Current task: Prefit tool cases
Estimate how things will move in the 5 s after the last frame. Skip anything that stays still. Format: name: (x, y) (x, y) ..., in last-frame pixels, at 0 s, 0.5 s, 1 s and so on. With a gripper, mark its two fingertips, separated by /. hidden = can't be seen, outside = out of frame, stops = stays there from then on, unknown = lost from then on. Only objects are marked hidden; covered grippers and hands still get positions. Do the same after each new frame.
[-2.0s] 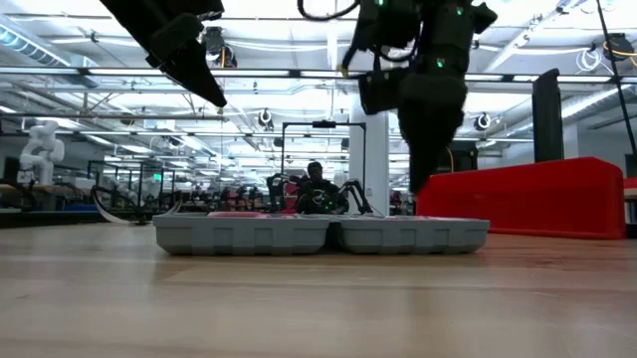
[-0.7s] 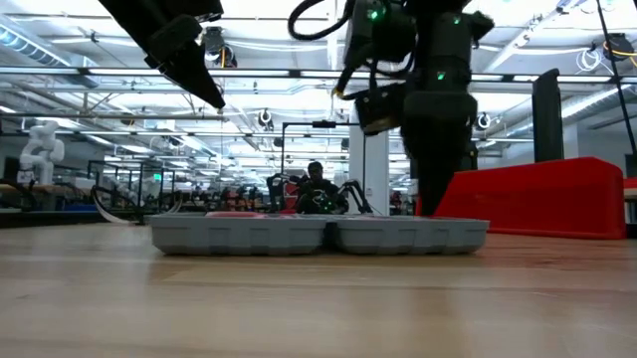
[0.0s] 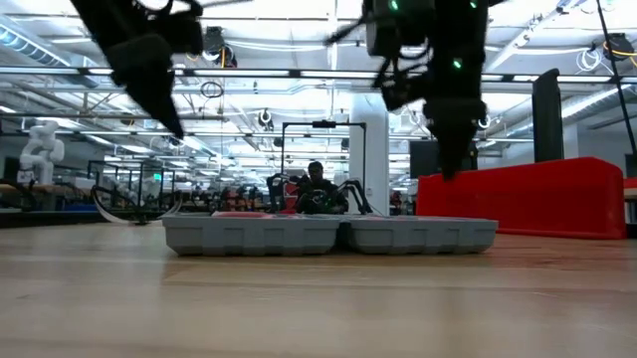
gray plastic tool case: (329, 235) (329, 235) (329, 235) (328, 235) (329, 227) (330, 221) (334, 209) (231, 201) (162, 204) (164, 211) (169, 216)
robot's left gripper: (186, 134)/(186, 134) (168, 191)/(170, 187) (182, 240)/(185, 238) (198, 236)/(200, 234) (205, 209)/(207, 206) (211, 196)/(213, 192) (219, 184)/(221, 182) (268, 124)/(271, 117) (252, 145)/(254, 140) (230, 191)/(232, 189) (238, 204)/(241, 202)
robot's right gripper: (445, 177)/(445, 177) (490, 248)/(490, 248) (476, 251)/(476, 251) (448, 250)/(448, 250) (447, 250)/(447, 250) (446, 246)/(446, 246) (448, 246)/(448, 246) (378, 211)/(378, 211) (373, 179)/(373, 179) (370, 168)/(370, 168) (296, 124)/(296, 124)

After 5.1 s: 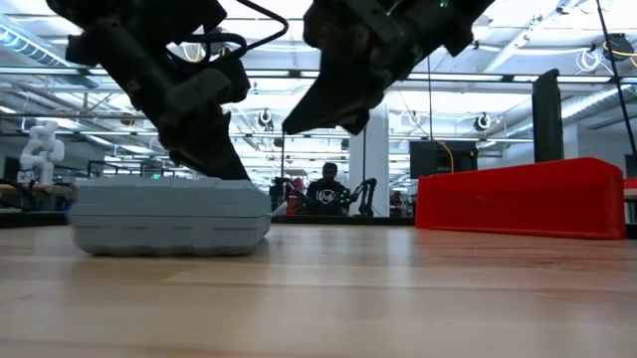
gray plastic tool case: (170, 216) (187, 214) (197, 213) (199, 214) (214, 215) (242, 215) (272, 215) stops
robot's left gripper: (241, 202)/(244, 200) (274, 173)/(278, 171) (288, 105)/(291, 101) (264, 102)/(267, 98) (253, 112)/(255, 110) (224, 118)/(226, 118) (240, 91)/(242, 90) outside outside outside (160, 64)/(155, 57)
robot's right gripper: (286, 126)/(286, 126) (262, 144)/(262, 144) (256, 166)/(256, 166) (251, 216)/(251, 216) (269, 227)/(269, 227) (291, 229)/(291, 229) (295, 134)/(295, 135) outside outside outside (521, 8)/(519, 9)

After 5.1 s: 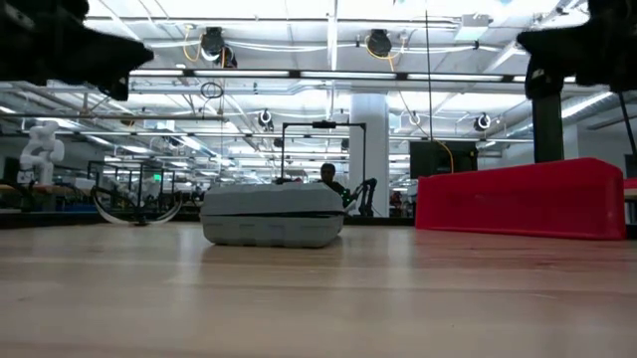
robot's left gripper: (152, 55)/(144, 48) (164, 88)/(159, 84) (162, 94)/(155, 90) stops
robot's right gripper: (519, 30)/(518, 31) (505, 73)/(504, 74) (506, 93)/(505, 93) stops

